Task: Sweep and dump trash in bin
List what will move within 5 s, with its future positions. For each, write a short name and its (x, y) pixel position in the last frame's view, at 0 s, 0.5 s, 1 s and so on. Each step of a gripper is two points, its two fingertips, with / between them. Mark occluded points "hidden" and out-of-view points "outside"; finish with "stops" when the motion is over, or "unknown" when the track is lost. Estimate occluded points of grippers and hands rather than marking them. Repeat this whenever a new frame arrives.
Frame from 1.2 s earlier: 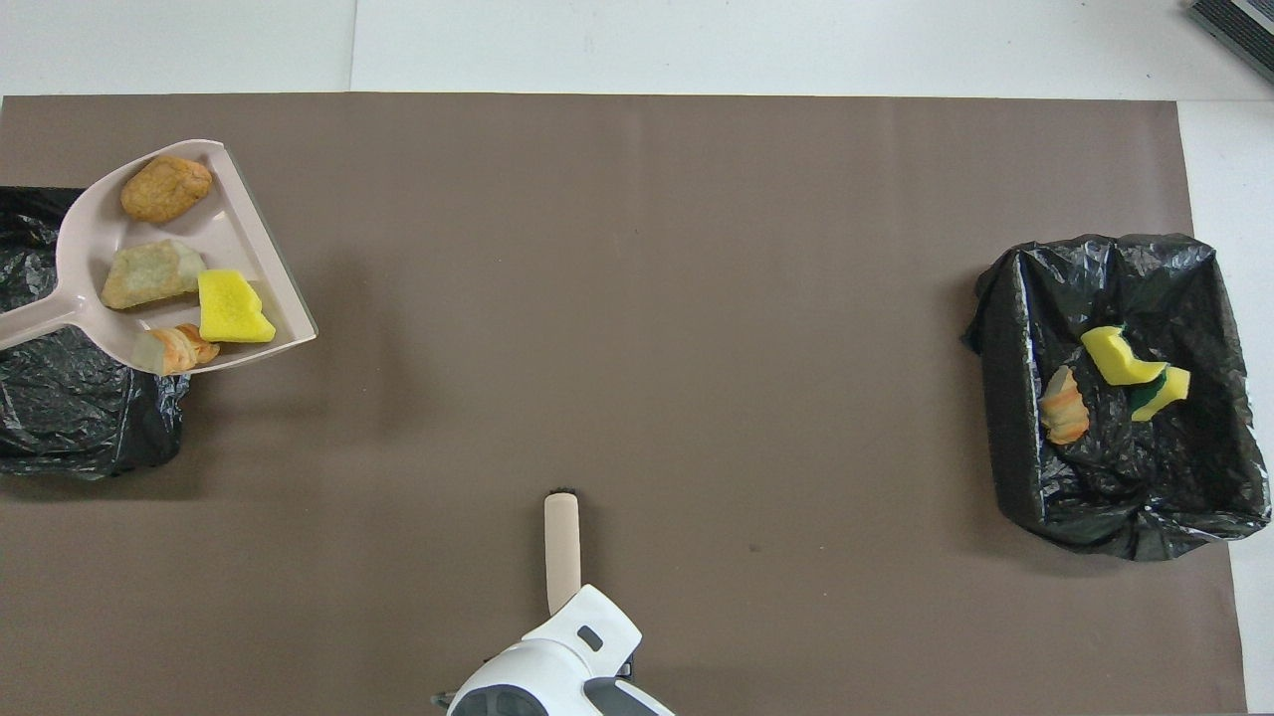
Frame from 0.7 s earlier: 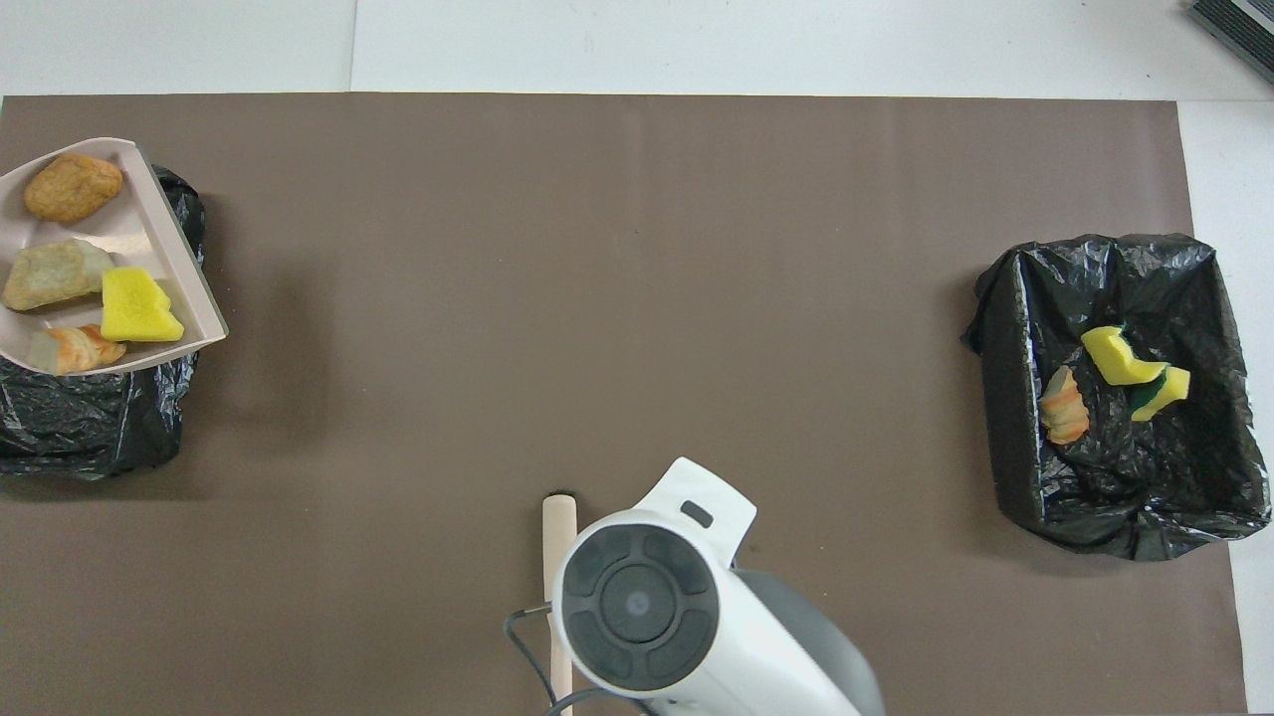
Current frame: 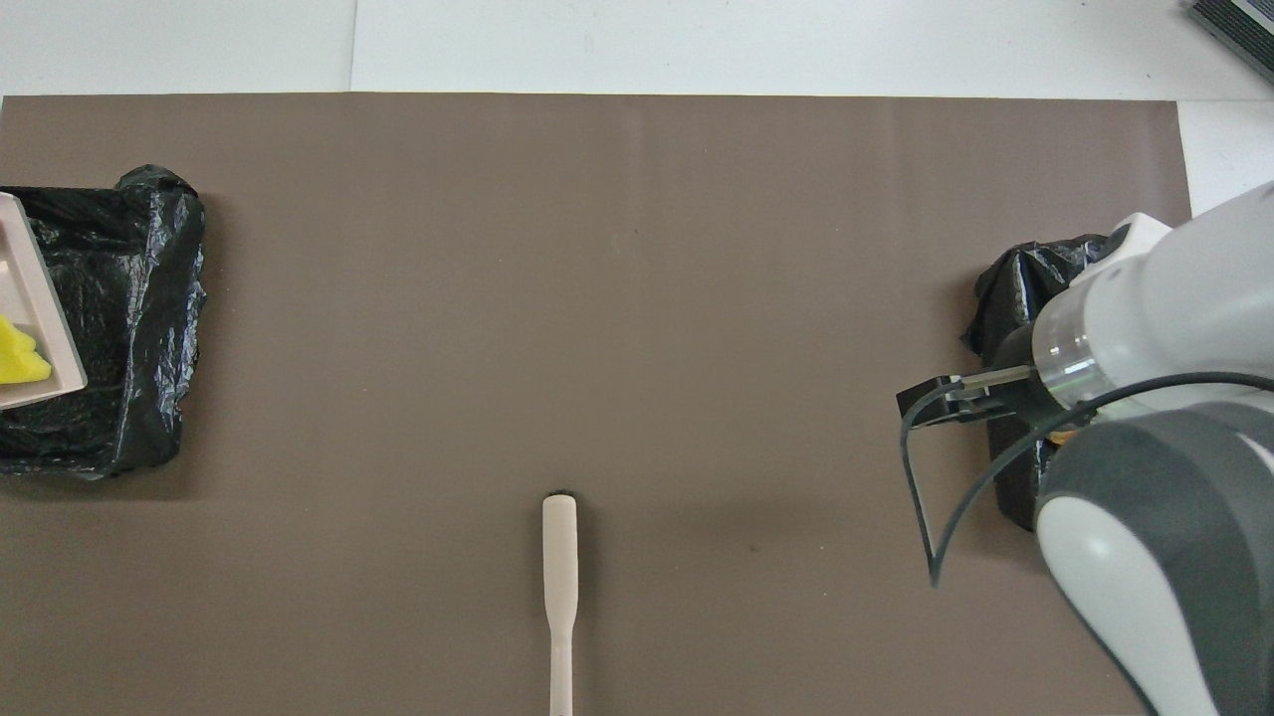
pink dustpan: (20, 310) (10, 378) (9, 374) (2, 263) hidden (44, 264) (199, 214) (384, 209) (508, 248) (578, 269) (604, 278)
brown oval nugget: hidden hidden (23, 266) (62, 261) stops
pale food wedge: hidden hidden (16, 322) (46, 316) (46, 316) hidden (46, 316) hidden hidden (46, 316) (46, 316)
yellow sponge piece: (14, 354) (7, 412) (50, 384) (84, 394) (84, 394) (84, 394) (84, 394) hidden hidden (84, 394) (84, 394)
orange and beige pastry: hidden hidden (10, 368) (36, 370) (36, 370) (36, 370) (36, 370) hidden hidden (36, 370) (36, 370)
robot's left gripper: outside outside outside outside outside outside (13, 309)/outside (317, 332)/(286, 319) (495, 365)/(466, 361) (566, 378)/(539, 375) (585, 388)/(558, 384)
robot's right gripper: (1012, 400)/(915, 414) (1173, 385)/(1073, 377) (1257, 374)/(1148, 359) (1259, 366)/(1148, 353) (1250, 365)/(1139, 353) (1254, 353)/(1143, 341) (1237, 329)/(1126, 319) stops

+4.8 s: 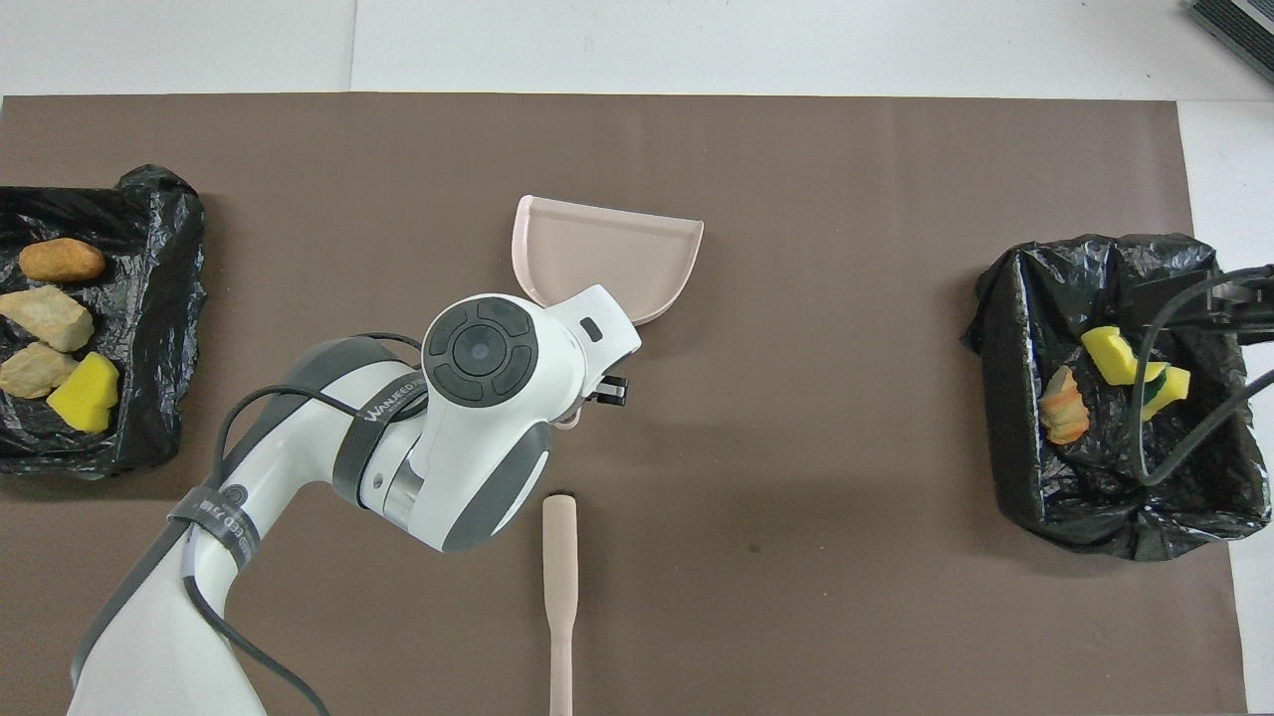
robot's left gripper: (585, 386)/(558, 382) (590, 395)/(564, 391) (598, 399)/(563, 396) (587, 367)/(510, 369) (432, 311)/(349, 320) (297, 325)/(209, 332) (207, 340)/(105, 343) (133, 371)/(11, 373) (107, 381)/outside (108, 372)/outside (115, 352)/outside

